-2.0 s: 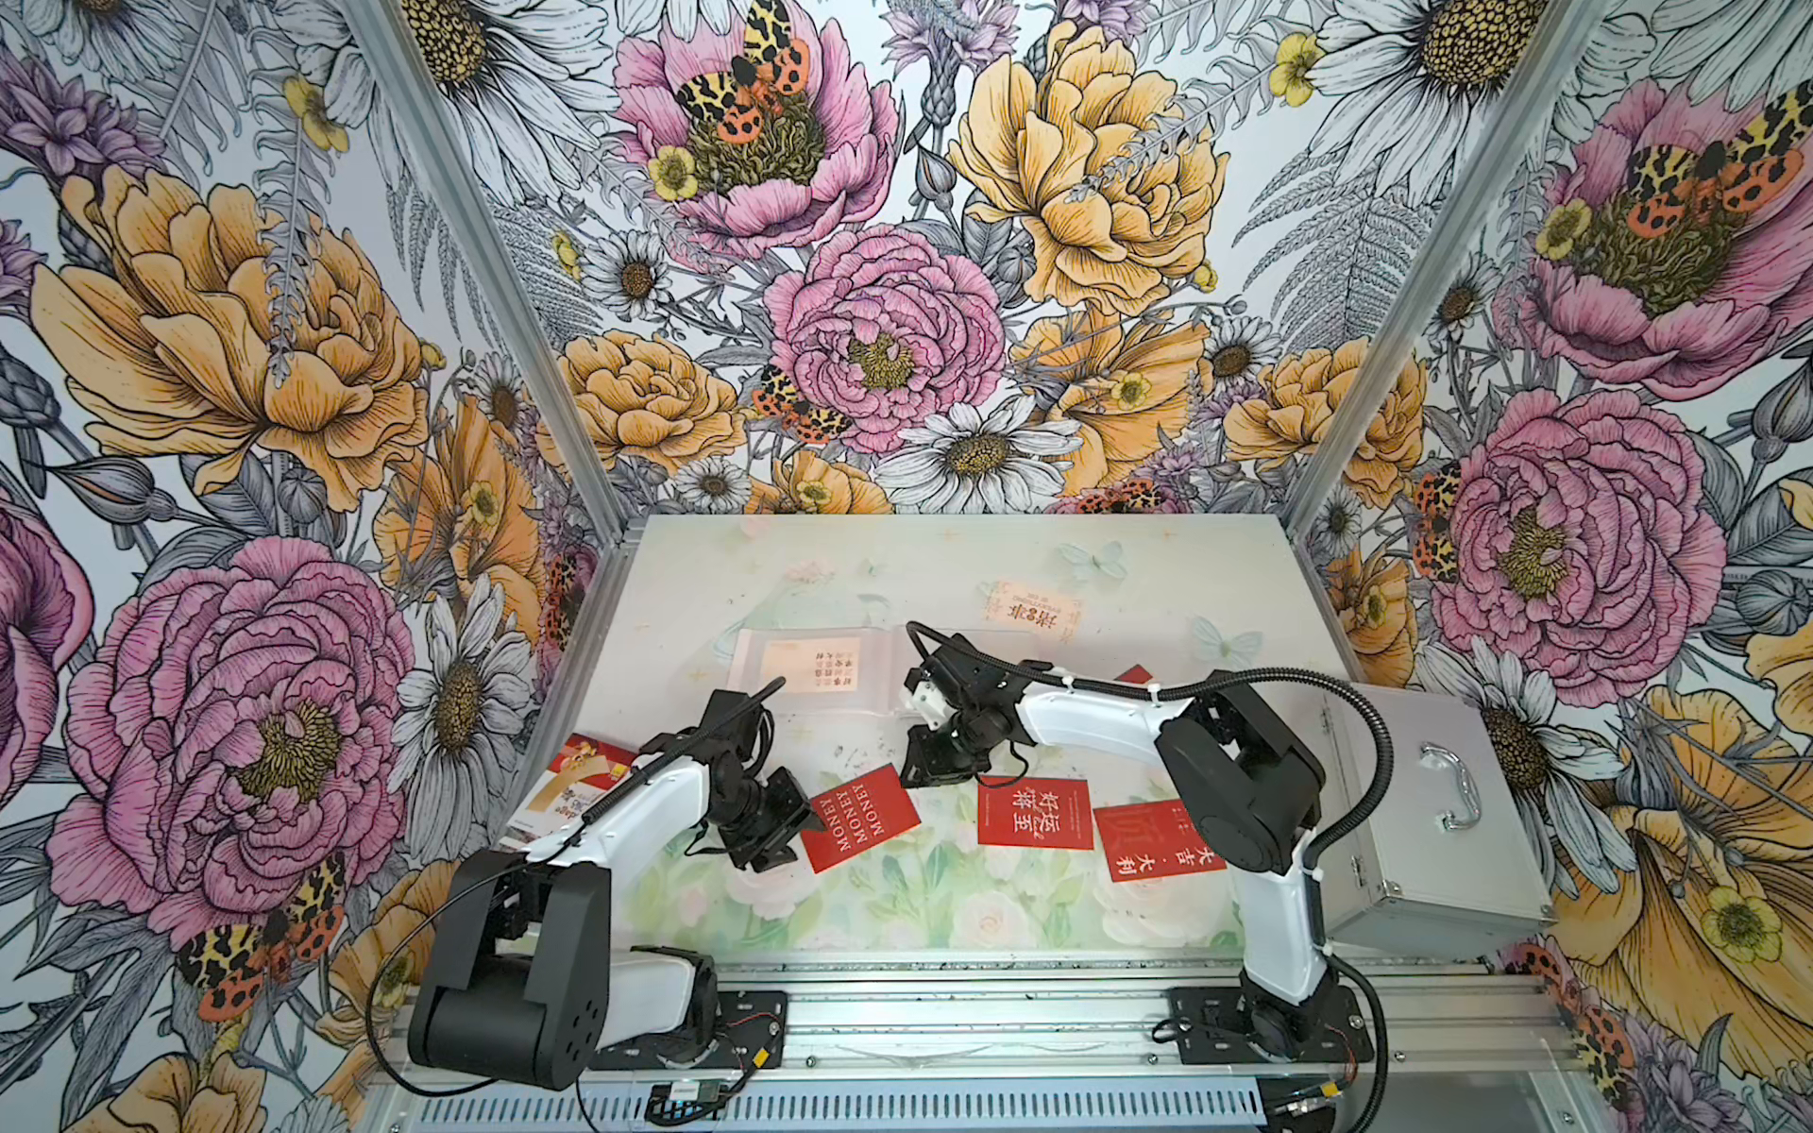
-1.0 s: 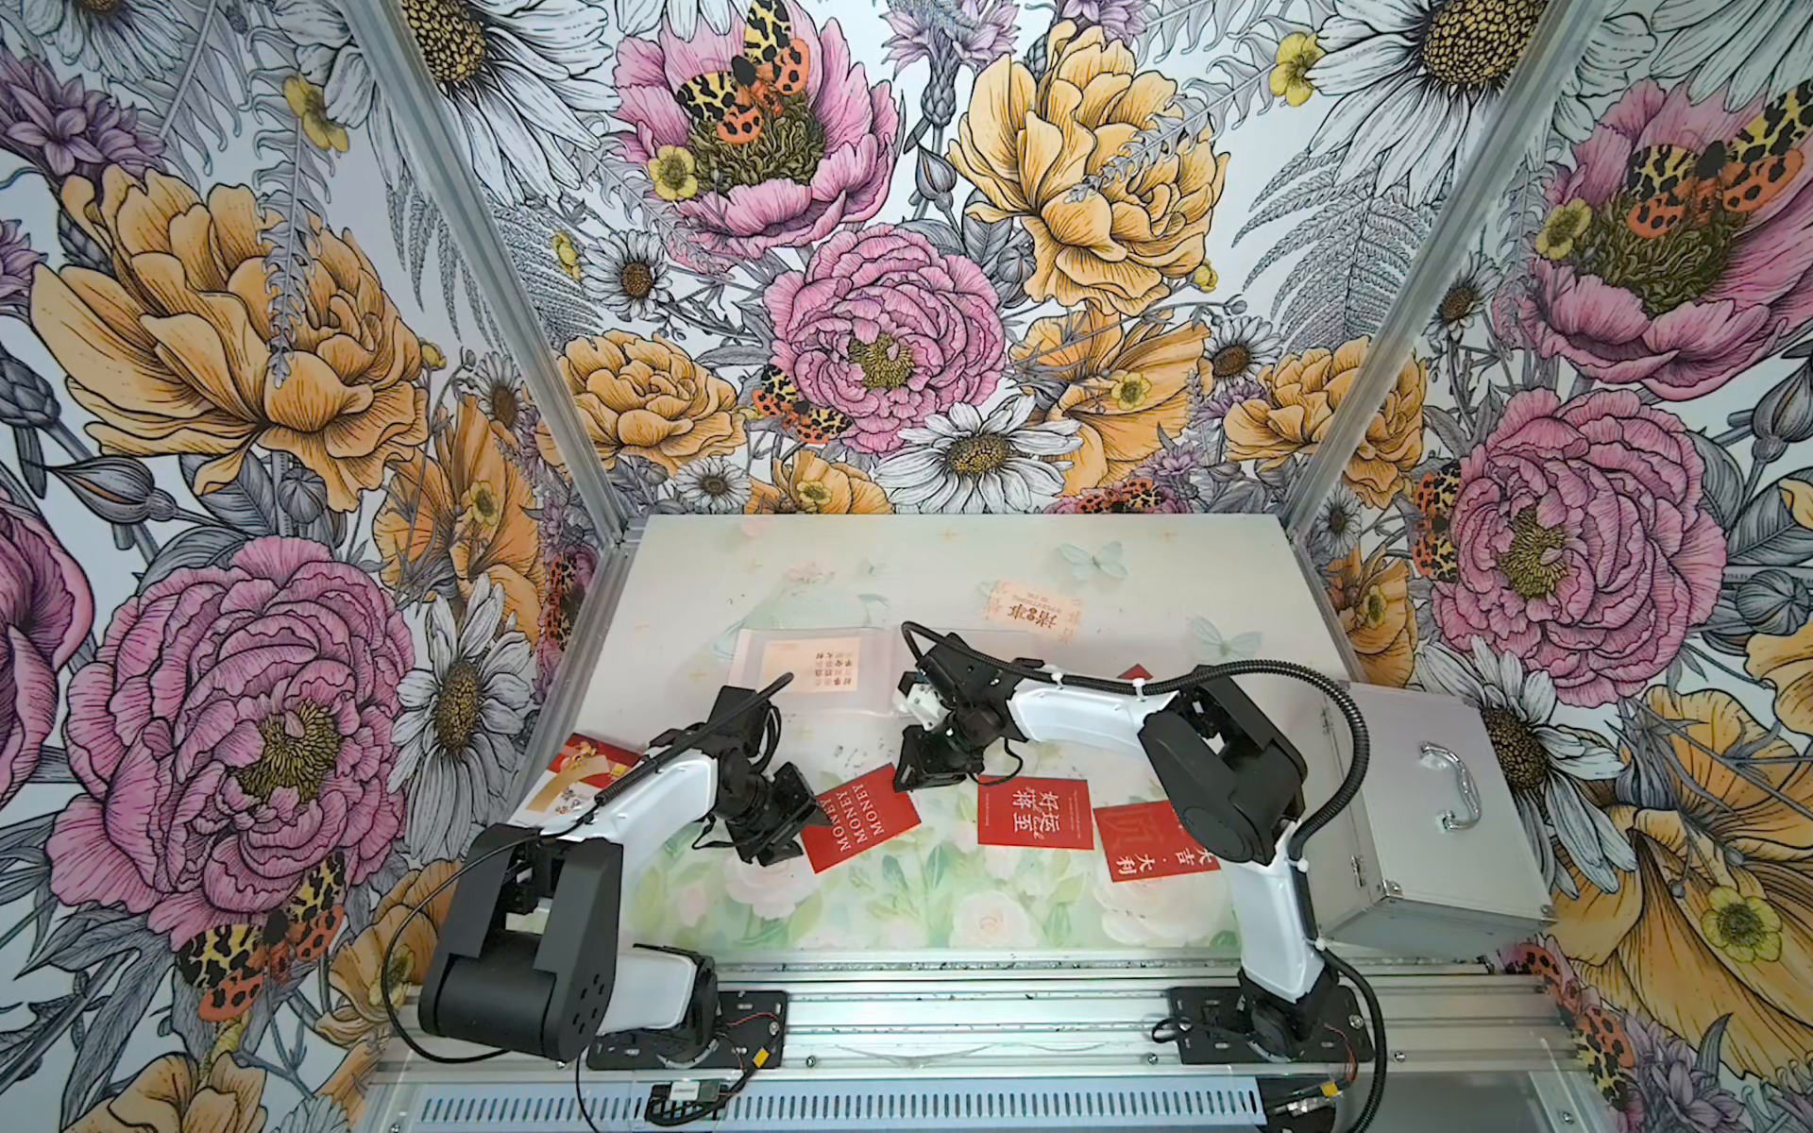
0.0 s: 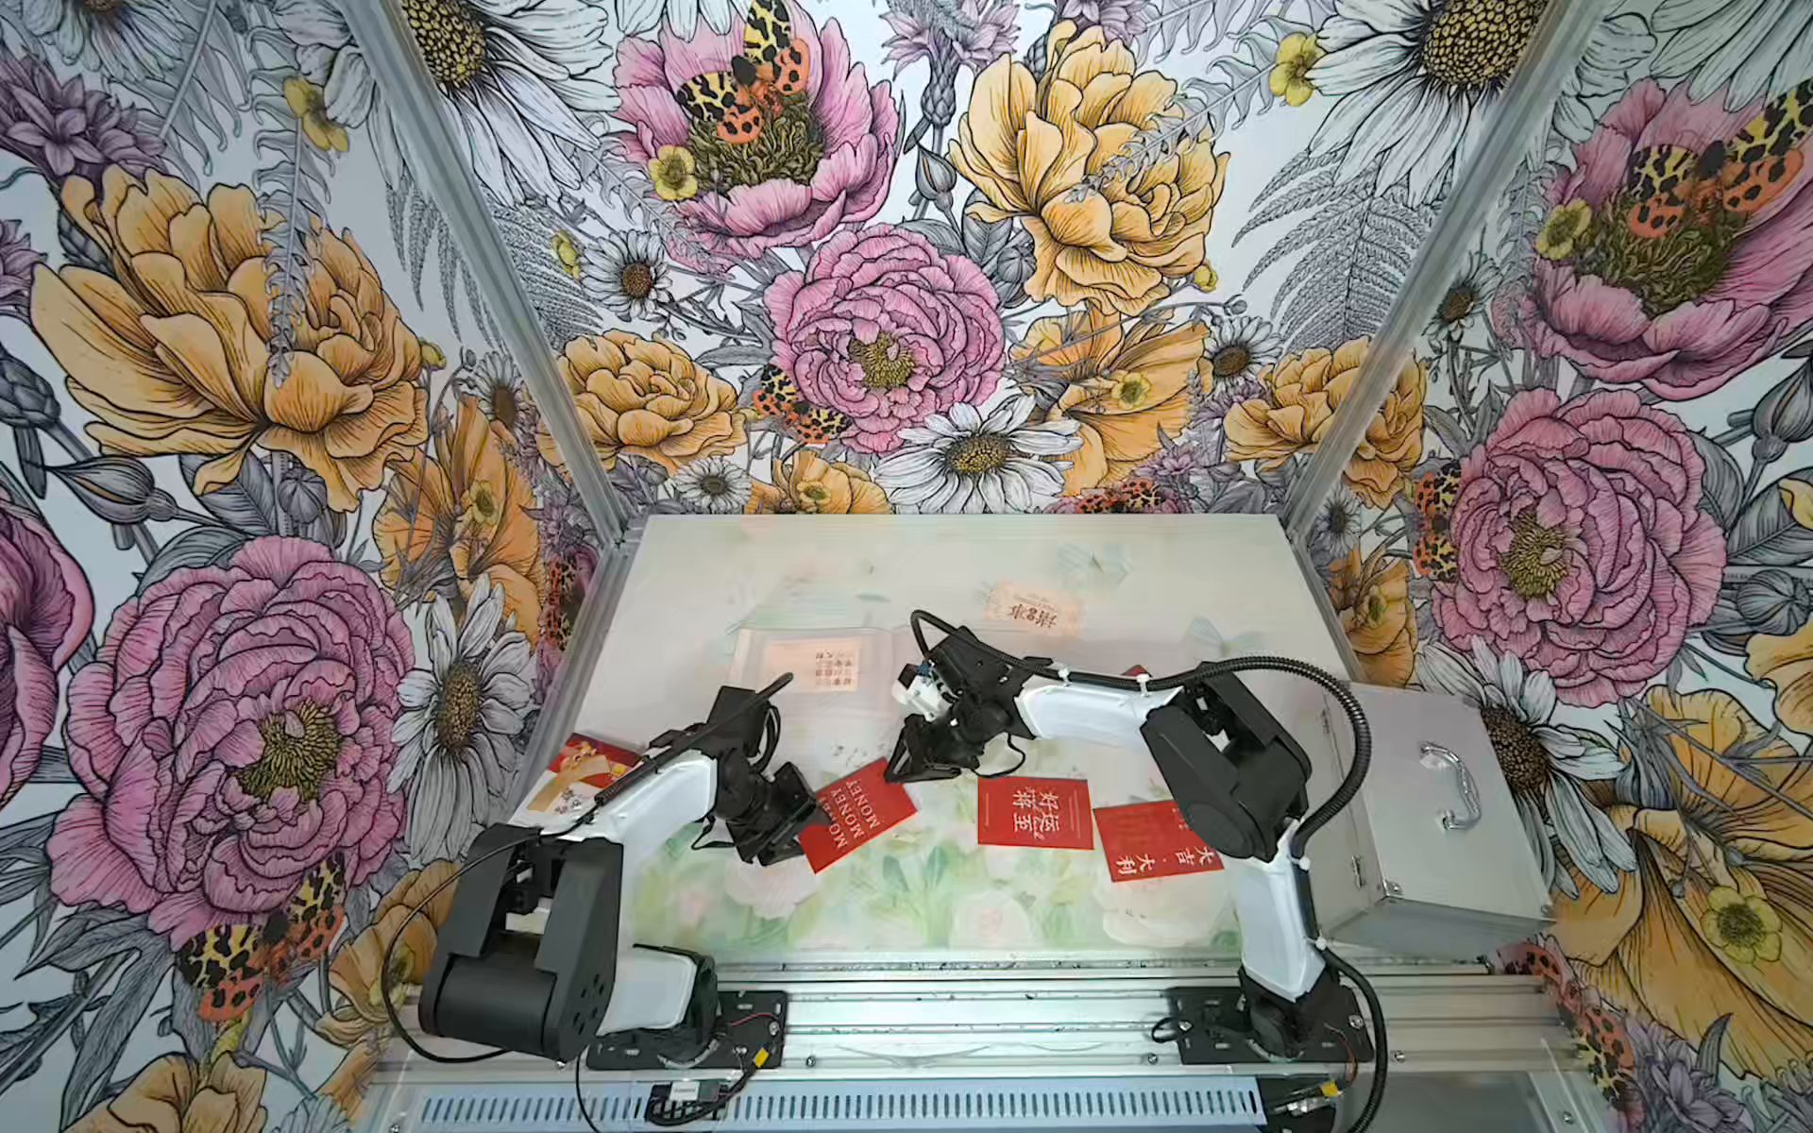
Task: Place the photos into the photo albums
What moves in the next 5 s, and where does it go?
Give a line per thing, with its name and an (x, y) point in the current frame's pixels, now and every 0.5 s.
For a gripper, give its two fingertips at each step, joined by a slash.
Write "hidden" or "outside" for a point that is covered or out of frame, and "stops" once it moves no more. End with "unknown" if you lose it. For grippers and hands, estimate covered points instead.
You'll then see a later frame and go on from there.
left gripper: (802, 853)/(830, 821) (802, 853)/(830, 821) (802, 853)/(830, 821) (802, 853)/(830, 821) (802, 853)/(830, 821) (802, 853)/(830, 821) (798, 848)/(826, 816) (790, 838)/(819, 804) (794, 821)/(821, 787) (801, 792)/(827, 759) (795, 796)/(822, 766)

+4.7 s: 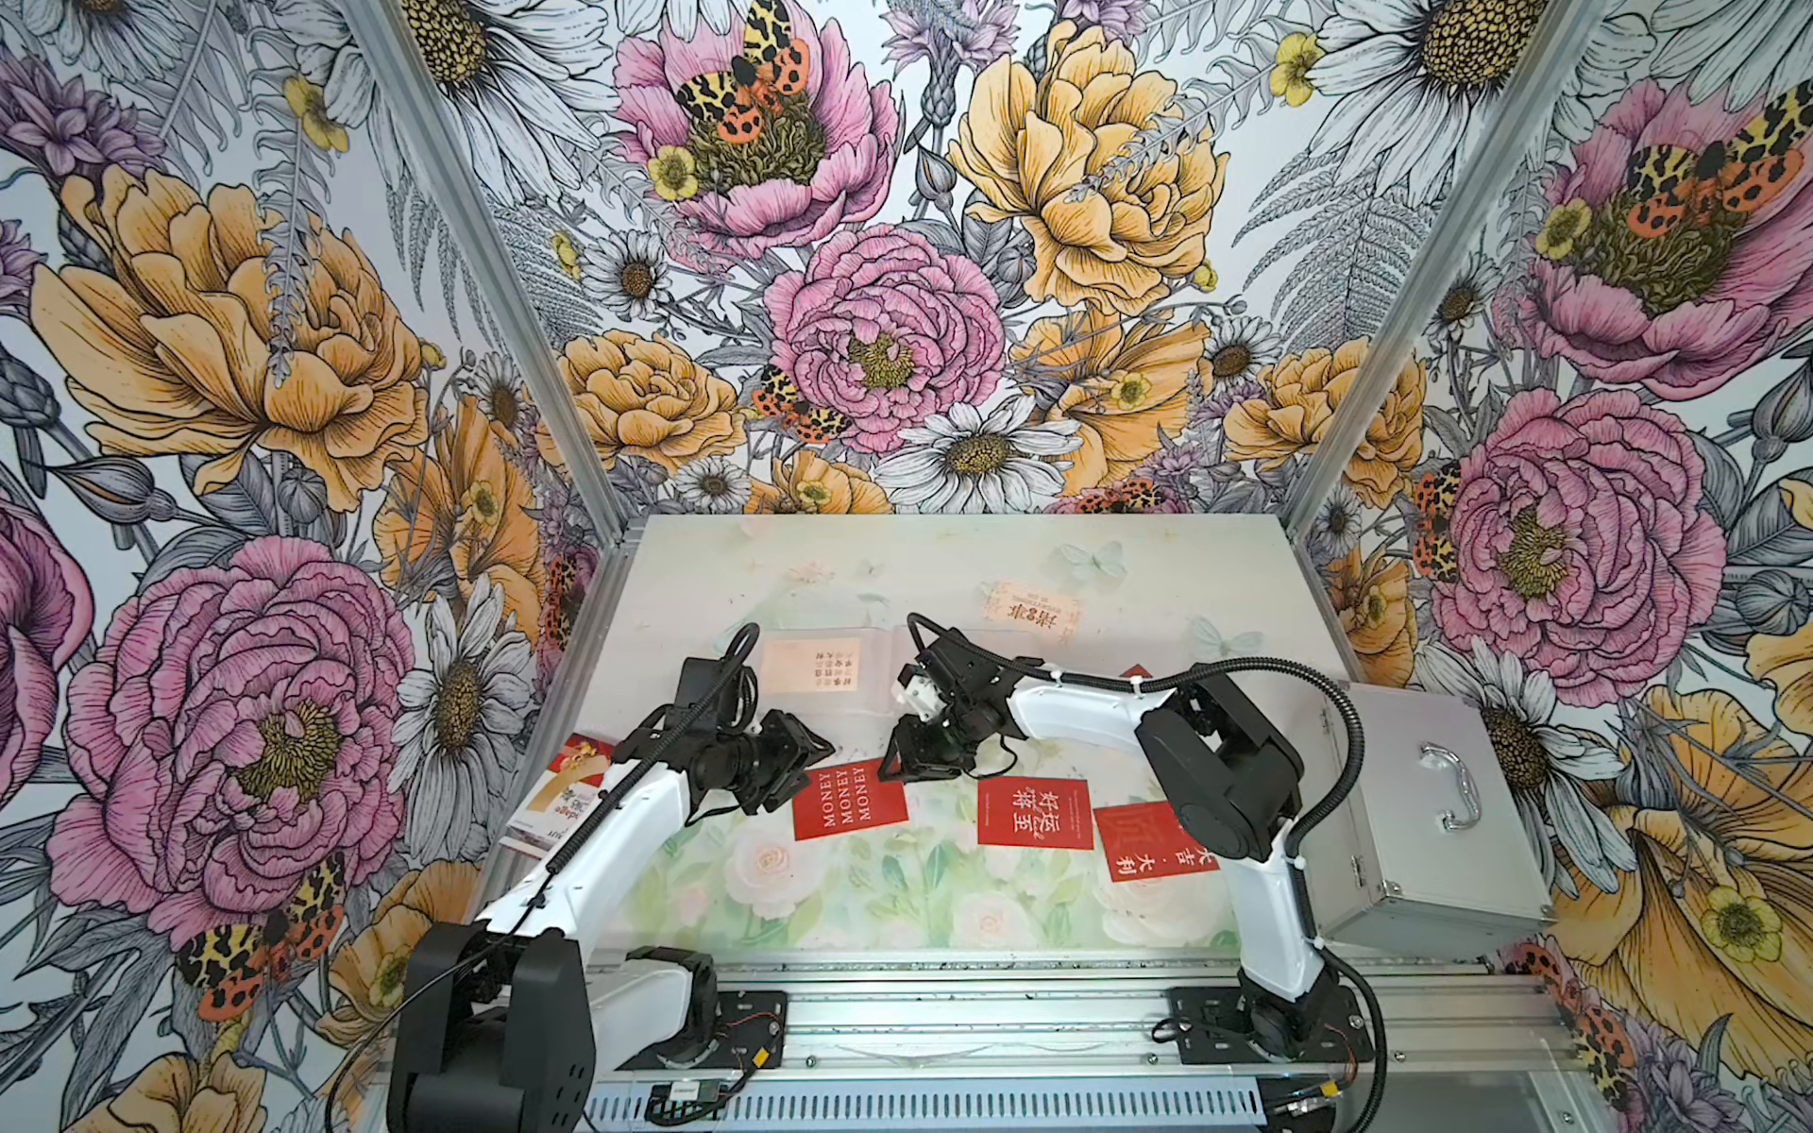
red card with MONEY lettering: (847, 799) (847, 799) (847, 799) (844, 800) (838, 798) (834, 790) (833, 781) (841, 774) (869, 742) (905, 696) (915, 684)
left gripper: (804, 779)/(833, 748) (789, 808)/(815, 779) (782, 823)/(809, 795) (785, 823)/(812, 796) (788, 821)/(813, 796) (790, 819)/(815, 794) (797, 812)/(822, 787) (800, 807)/(826, 783) (806, 774)/(830, 751) (822, 710)/(843, 687) (844, 669)/(861, 647)
right gripper: (878, 773)/(887, 782) (882, 769)/(891, 778) (879, 765)/(889, 773) (871, 762)/(885, 772) (865, 758)/(886, 771) (854, 735)/(876, 752) (842, 724)/(864, 743) (857, 738)/(872, 750) (894, 722)/(901, 728) (933, 675)/(938, 681) (946, 661)/(952, 667)

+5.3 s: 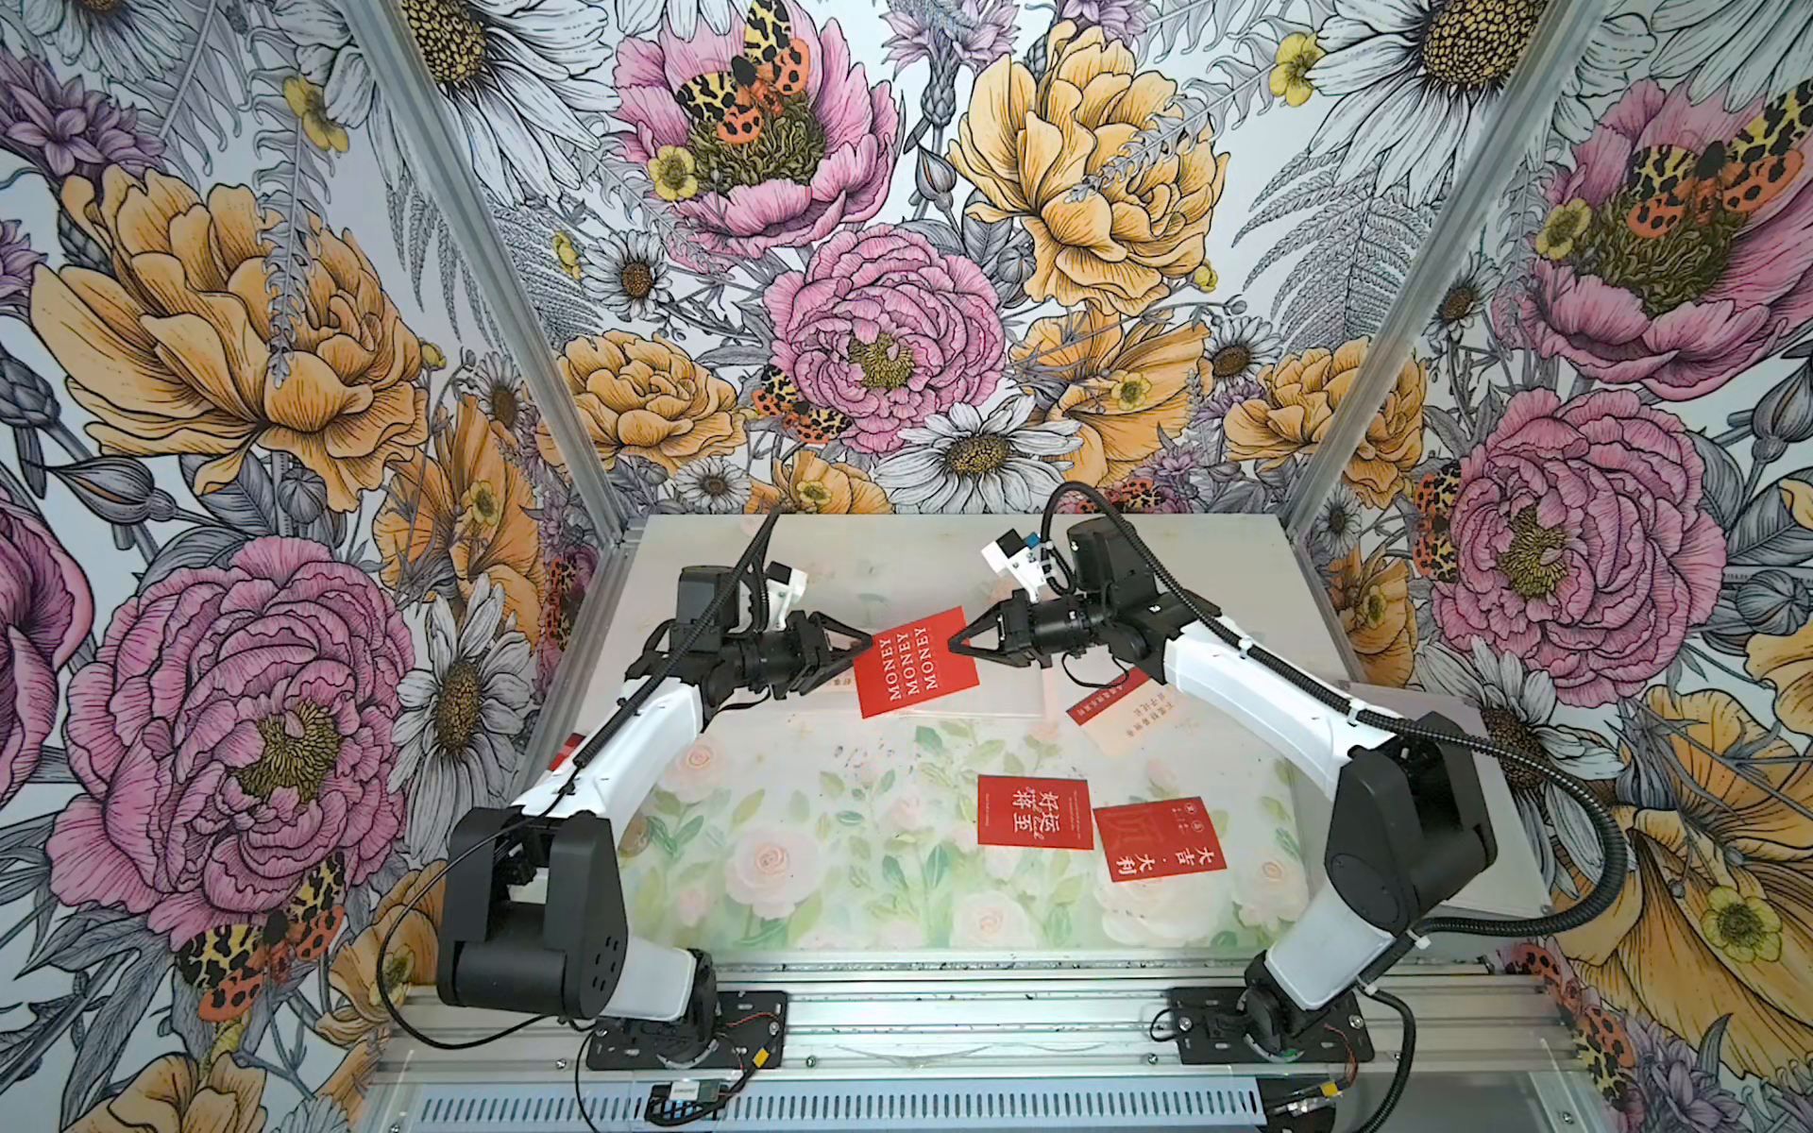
red card with MONEY lettering: (915, 663) (920, 649) (910, 648) (851, 650) (819, 632) (850, 632) (853, 643) (852, 634) stops
left gripper: (856, 660)/(873, 637) (865, 641)/(873, 630) (859, 640)/(865, 634) (807, 632)/(812, 624) (776, 612)/(782, 606) (810, 606)/(816, 600) (819, 620)/(824, 615) (818, 609)/(824, 603) (818, 610)/(823, 604) (824, 615)/(830, 606) (817, 602)/(824, 593)
right gripper: (946, 640)/(952, 649) (953, 628)/(959, 637) (952, 629)/(958, 637) (966, 647)/(972, 658) (980, 677)/(986, 688) (989, 688)/(994, 700) stops

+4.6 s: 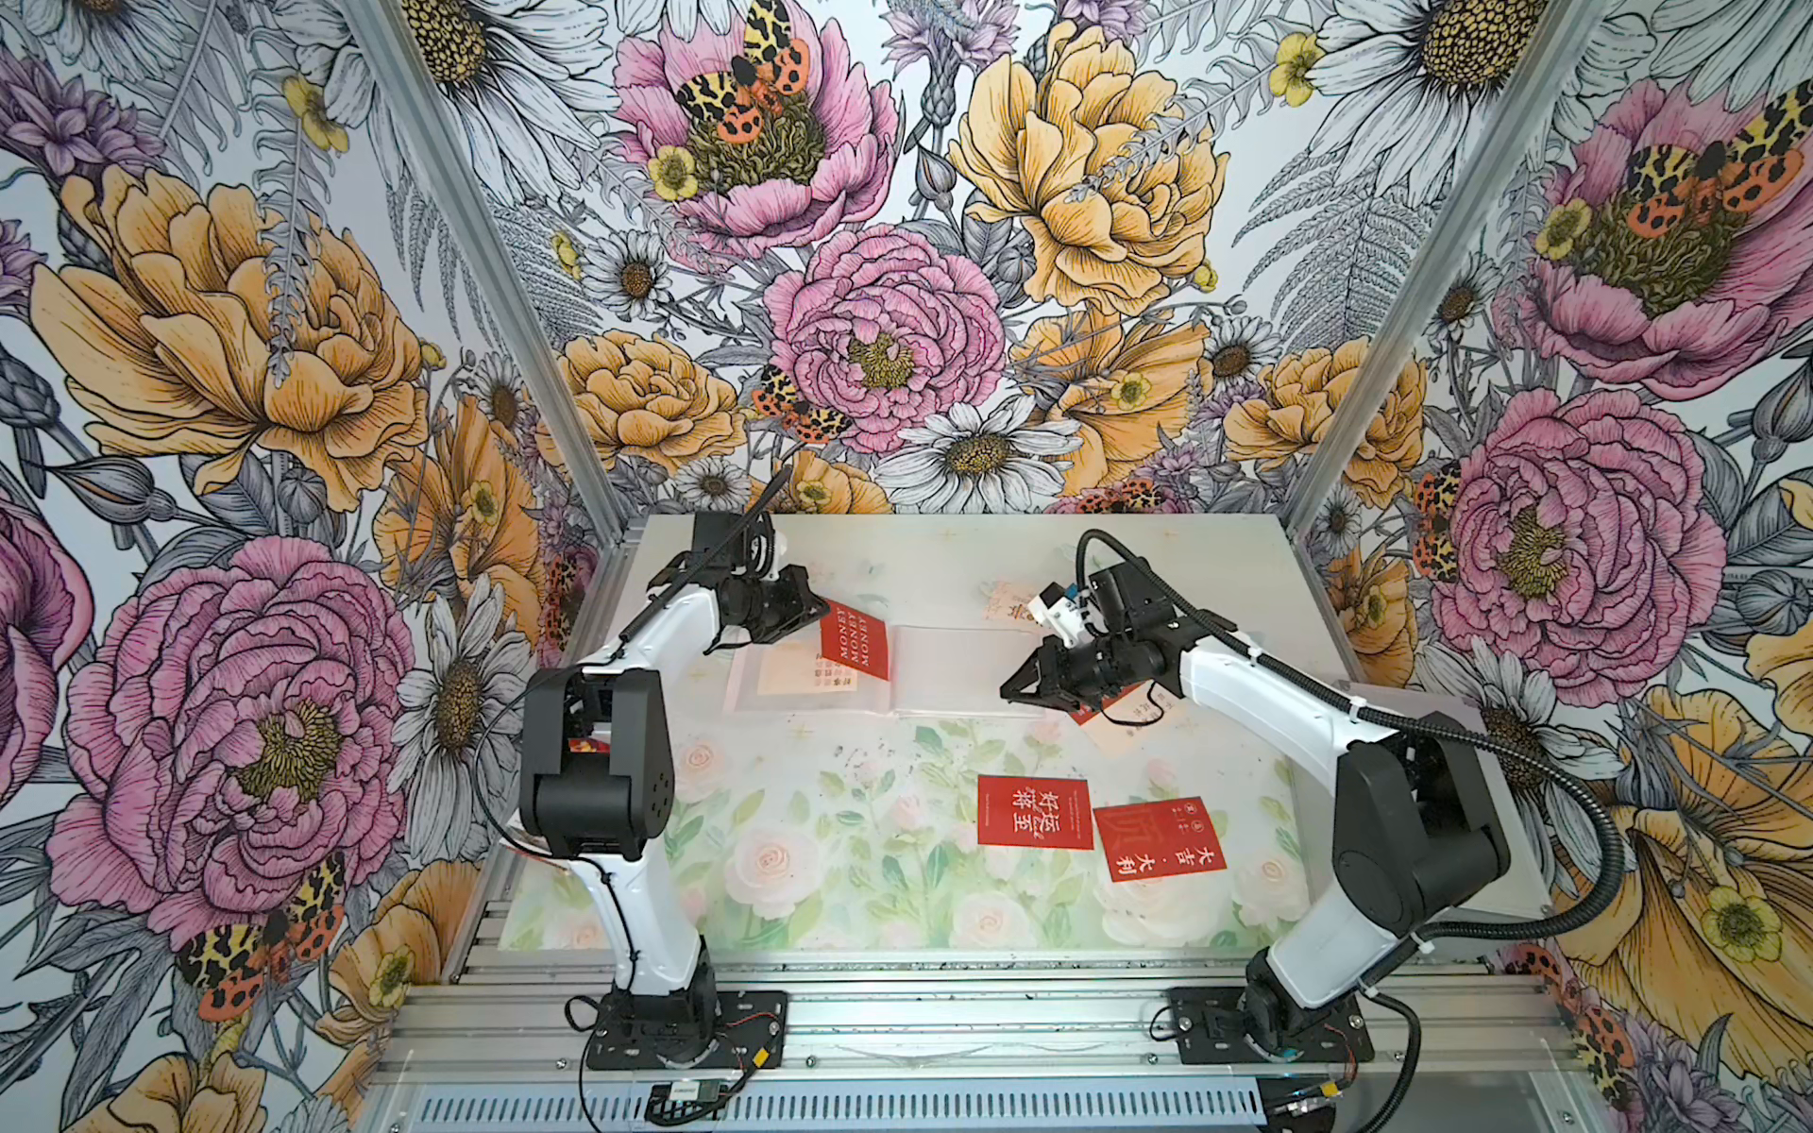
red card with MONEY lettering: (853, 640) (849, 622) (848, 617) (850, 632) (868, 646) (886, 661) (922, 666) (941, 666) stops
left gripper: (824, 615)/(830, 606) (816, 599)/(823, 590) (811, 594)/(819, 586) (813, 606)/(819, 600) (829, 623)/(835, 616) (845, 640)/(850, 632) (882, 645)/(888, 639) (892, 637)/(904, 629) (870, 636)/(890, 625) (871, 653)/(893, 644) (887, 666)/(907, 661)

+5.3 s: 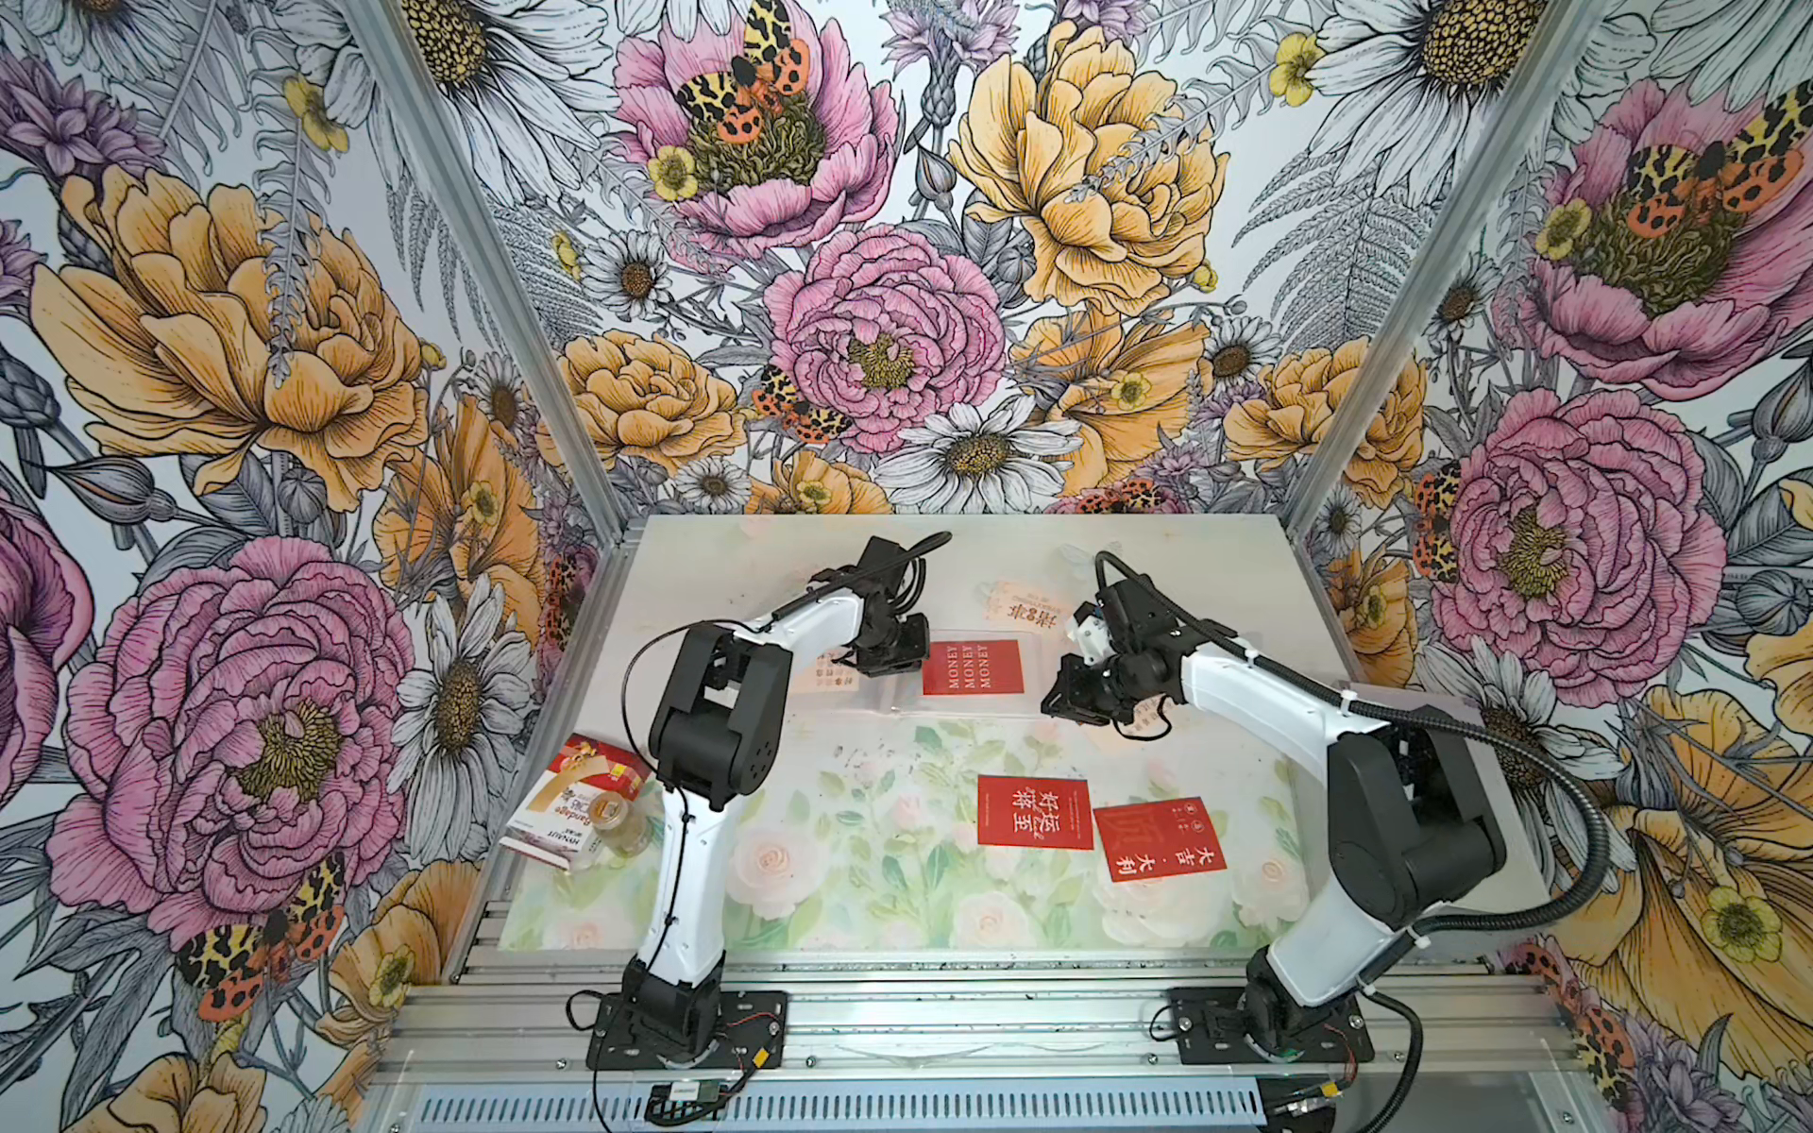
red card with MONEY lettering: (972, 668) (969, 668) (969, 668) (966, 668) (960, 664) (948, 648) (928, 634) (867, 632) (804, 660) stops
clear plastic photo album page: (969, 671) (969, 671) (969, 671) (967, 670) (962, 668) (950, 653) (925, 640) (867, 640) (810, 666) stops
left gripper: (906, 668)/(924, 663) (899, 652)/(919, 644) (897, 662)/(917, 654) (894, 679)/(914, 674) (892, 683)/(912, 680) (892, 682)/(911, 679) (876, 677)/(895, 670) (796, 671)/(813, 657) (725, 666)/(739, 651) (776, 674)/(793, 660) (852, 724)/(869, 710)
right gripper: (1040, 705)/(1048, 714) (1028, 672)/(1036, 681) (1016, 667)/(1025, 675) (1006, 668)/(1015, 676) (993, 664)/(1001, 673) (966, 645)/(975, 654) (924, 636)/(933, 645) (856, 617)/(864, 626) (821, 632)/(839, 643) (878, 668)/(889, 677) (952, 713)/(965, 724)

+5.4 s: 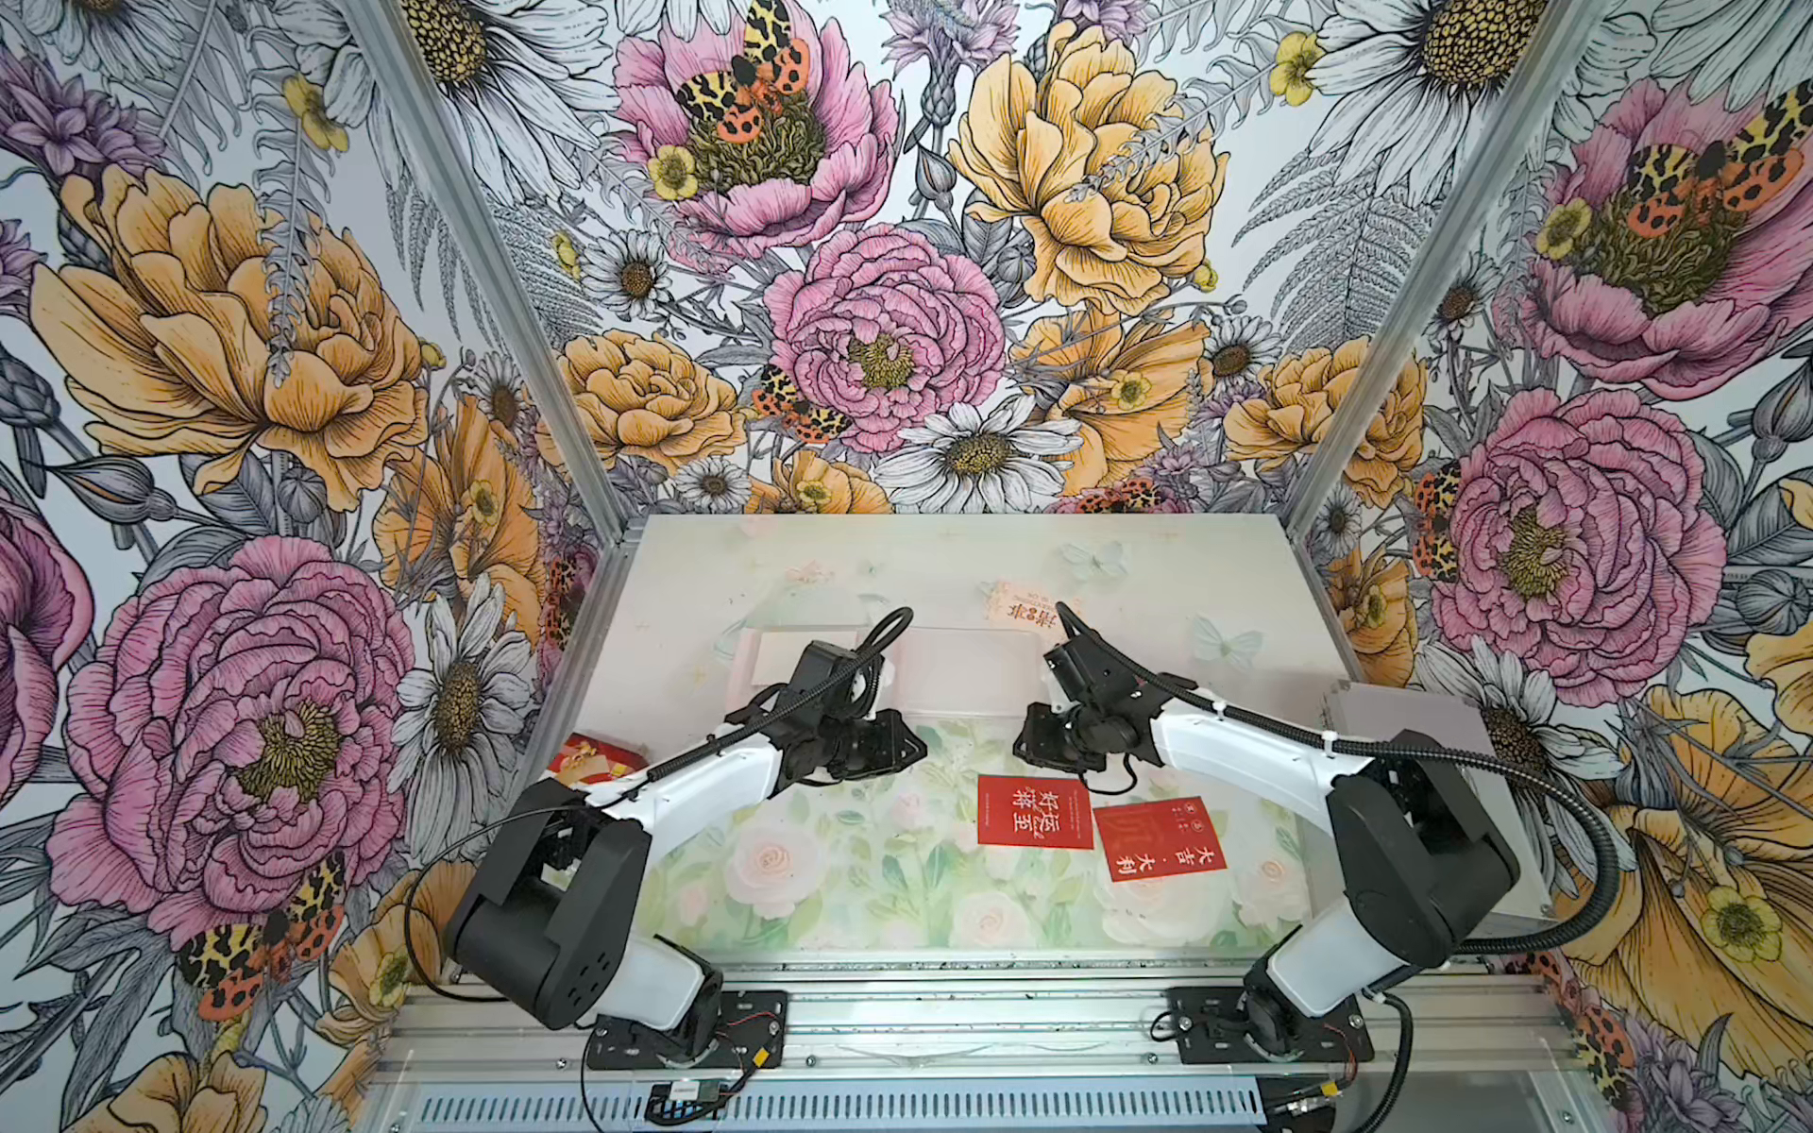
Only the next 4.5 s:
red card with square block of Chinese characters: (1034, 813) (1034, 813) (1034, 813) (1034, 813) (1029, 803) (1024, 792) (1014, 776) (1016, 771) (1016, 762) (1015, 748)
left gripper: (912, 765)/(929, 751) (929, 776)/(943, 765) (943, 807)/(957, 796) (960, 816)/(974, 804) (964, 817)/(977, 804) (968, 818)/(980, 804) (969, 816)/(980, 802) (971, 809)/(982, 795) (958, 789)/(970, 775) (924, 750)/(938, 736)
right gripper: (1011, 748)/(1025, 762) (1057, 787)/(1068, 799) (1077, 793)/(1088, 804) (1077, 796)/(1088, 807) (1066, 779)/(1083, 793) (1056, 762)/(1078, 779) (1034, 728)/(1057, 745) (1029, 739)/(1042, 748) stops

